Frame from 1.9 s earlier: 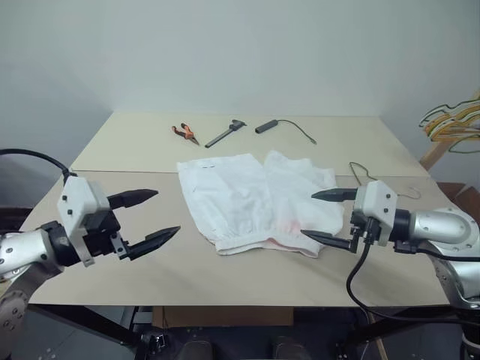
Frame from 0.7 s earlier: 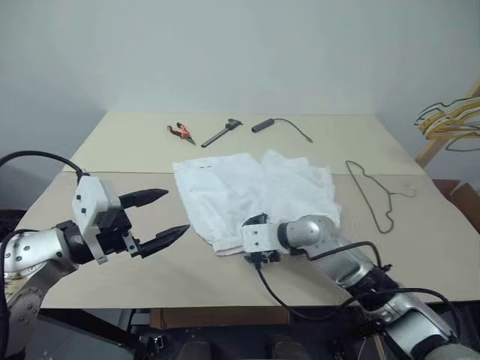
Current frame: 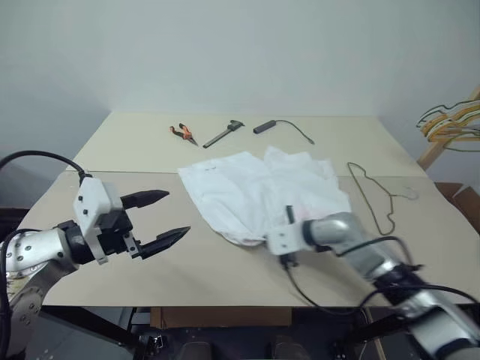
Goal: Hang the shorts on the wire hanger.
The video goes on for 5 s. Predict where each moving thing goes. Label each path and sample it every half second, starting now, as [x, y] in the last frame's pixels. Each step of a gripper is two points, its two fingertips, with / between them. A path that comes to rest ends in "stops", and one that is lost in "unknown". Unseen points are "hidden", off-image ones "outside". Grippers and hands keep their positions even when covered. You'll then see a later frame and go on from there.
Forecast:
white shorts: [264, 197] [279, 210] [279, 210] [281, 209] [281, 201] [269, 200] [251, 200] [233, 201] [239, 205] [231, 94] [247, 131]
green wire hanger: [377, 196] [367, 191] [368, 191] [369, 191] [369, 191] [367, 190] [365, 189] [364, 188] [369, 191] [363, 181] [343, 173]
left gripper: [169, 193]/[191, 227] [181, 191]/[200, 227] [184, 195]/[201, 231] [187, 203]/[202, 239] [202, 201]/[204, 229] [194, 206]/[190, 222] [167, 217]/[165, 227] [139, 229]/[139, 232] [169, 237]/[169, 240] [151, 50]/[152, 50] [185, 97]/[186, 101]
right gripper: [265, 236]/[265, 240] [319, 242]/[330, 264] [310, 243]/[313, 266] [304, 244]/[299, 268] [304, 233]/[301, 243] [296, 228]/[295, 236] [284, 227]/[284, 234] [271, 225]/[273, 232] [297, 227]/[298, 234] [307, 52]/[305, 57] [317, 105]/[314, 112]

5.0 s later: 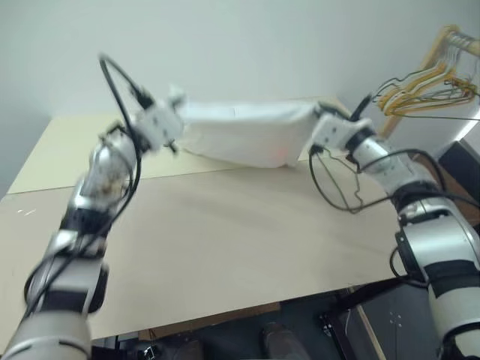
white shorts: [247, 131] [224, 198] [226, 206] [229, 209] [232, 215] [239, 225] [246, 234] [234, 239] [222, 244] stops
green wire hanger: [343, 173] [331, 179] [336, 179] [337, 179] [334, 177] [345, 174] [356, 178] [336, 177] [317, 171] stops
left gripper: [185, 97]/[186, 101] [175, 214]/[175, 225] [186, 239]/[186, 246] [205, 241]/[205, 246] [195, 258]/[195, 263] [184, 278]/[189, 287] [160, 268]/[143, 322] [200, 176]/[208, 219] [218, 165]/[231, 204] [216, 168]/[231, 206] [214, 169]/[229, 208]
right gripper: [317, 105]/[314, 112] [289, 179]/[289, 185] [289, 181]/[289, 188] [293, 170]/[293, 177] [300, 202]/[301, 209] [304, 231]/[307, 245] [338, 267]/[348, 303] [364, 201]/[352, 219] [358, 179]/[339, 190] [332, 171]/[321, 191] [325, 180]/[321, 192]

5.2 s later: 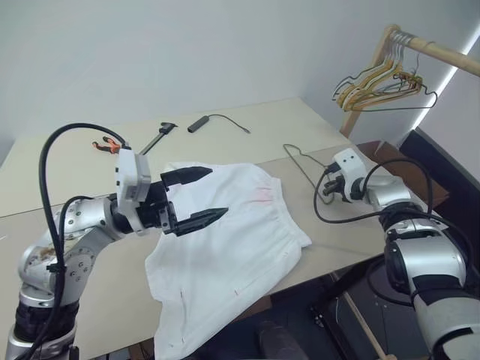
white shorts: [221, 245] [232, 241] [238, 236] [241, 229] [250, 226] [248, 229] [235, 236] [221, 241] [222, 242] [224, 244] [228, 245]
green wire hanger: [316, 171] [333, 175] [345, 168] [356, 157] [378, 174] [369, 198] [344, 205] [323, 200] [323, 201] [324, 197] [317, 165]
left gripper: [213, 170]/[229, 209] [204, 176]/[222, 213] [198, 177]/[217, 213] [191, 178]/[210, 213] [198, 176]/[216, 212] [213, 173]/[229, 209] [224, 174]/[236, 214] [219, 184]/[227, 226] [210, 186]/[220, 228] [208, 185]/[219, 226] [198, 167]/[212, 208]
right gripper: [325, 185]/[323, 193] [321, 197]/[321, 201] [334, 193]/[333, 197] [351, 185]/[351, 189] [371, 217]/[371, 221] [381, 235]/[381, 239] [379, 237]/[377, 240] [354, 237]/[348, 240] [343, 230]/[340, 234] [351, 227]/[350, 231] [348, 193]/[347, 197]

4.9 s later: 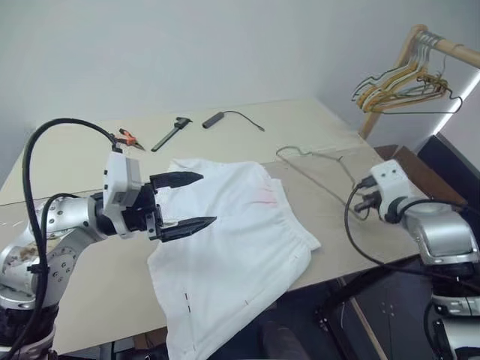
white shorts: [227, 245] [232, 245] [234, 245] [237, 245] [236, 245] [231, 244] [230, 244] [231, 244] stops
green wire hanger: [329, 173] [269, 135] [243, 138] [229, 137] [223, 142] [227, 156] [242, 167] [255, 173] [305, 195] [355, 218] [342, 222]
left gripper: [204, 176]/[217, 218] [172, 132]/[192, 169] [174, 144]/[187, 168] [185, 165]/[190, 174] [190, 174]/[191, 177] [193, 181]/[194, 184] [204, 187]/[204, 191] [204, 186]/[205, 192] [199, 178]/[205, 198] [193, 171]/[205, 204] [197, 175]/[208, 209]
right gripper: [355, 205]/[354, 209] [319, 142]/[319, 146] [297, 133]/[298, 136] [285, 123]/[285, 127] [289, 124]/[286, 141] [300, 139]/[294, 181] [281, 166]/[282, 194] [285, 186]/[284, 190] [320, 223]/[319, 226] [355, 259]/[354, 263] [349, 265]/[349, 268]

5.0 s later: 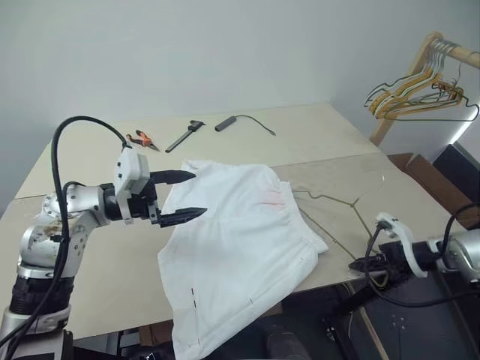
white shorts: [234, 245] [238, 245] [242, 244] [245, 243] [244, 237] [238, 224] [233, 220] [224, 223] [217, 228] [217, 228] [215, 232]
green wire hanger: [342, 222] [332, 216] [327, 207] [319, 199] [305, 186] [282, 159] [263, 147] [262, 144] [259, 150] [262, 153] [255, 153]
left gripper: [197, 175]/[208, 209] [193, 173]/[206, 208] [191, 175]/[204, 210] [188, 176]/[203, 212] [183, 163]/[198, 200] [172, 127]/[186, 169] [176, 101]/[186, 147] [210, 131]/[208, 175] [216, 139]/[210, 182] [212, 155]/[212, 166] [206, 168]/[207, 171]
right gripper: [349, 265]/[349, 268] [341, 262]/[341, 265] [336, 249]/[336, 252] [329, 238]/[329, 241] [318, 224]/[318, 227] [307, 196]/[306, 199] [296, 182]/[296, 185] [299, 180]/[299, 183] [301, 183]/[301, 186] [304, 183]/[303, 186] [331, 169]/[321, 182]

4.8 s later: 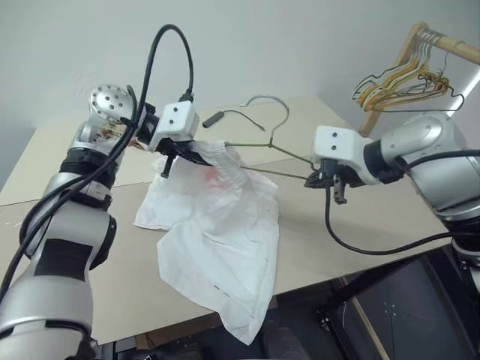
white shorts: [217, 229] [213, 236] [212, 237] [211, 238] [225, 233] [244, 225] [247, 222] [249, 223] [251, 227] [251, 231] [246, 230]
green wire hanger: [263, 155] [244, 149] [240, 146] [237, 143] [233, 146] [229, 160] [222, 161] [223, 165] [220, 175] [218, 184] [218, 188]
left gripper: [211, 162]/[213, 166] [197, 177]/[198, 180] [193, 178]/[193, 181] [189, 179]/[190, 181] [189, 182]/[190, 184] [189, 191]/[189, 193] [187, 191]/[187, 193] [189, 197]/[189, 199] [187, 199]/[187, 201] [184, 200]/[184, 203] [181, 203]/[181, 205]
right gripper: [305, 183]/[304, 186] [371, 148]/[347, 175] [310, 173]/[290, 191] [266, 192]/[248, 202] [275, 187]/[265, 192] [302, 172]/[301, 174] [307, 166]/[306, 169] [308, 166]/[307, 169] [306, 173]/[304, 176] [301, 179]/[297, 183] [293, 178]/[289, 186]

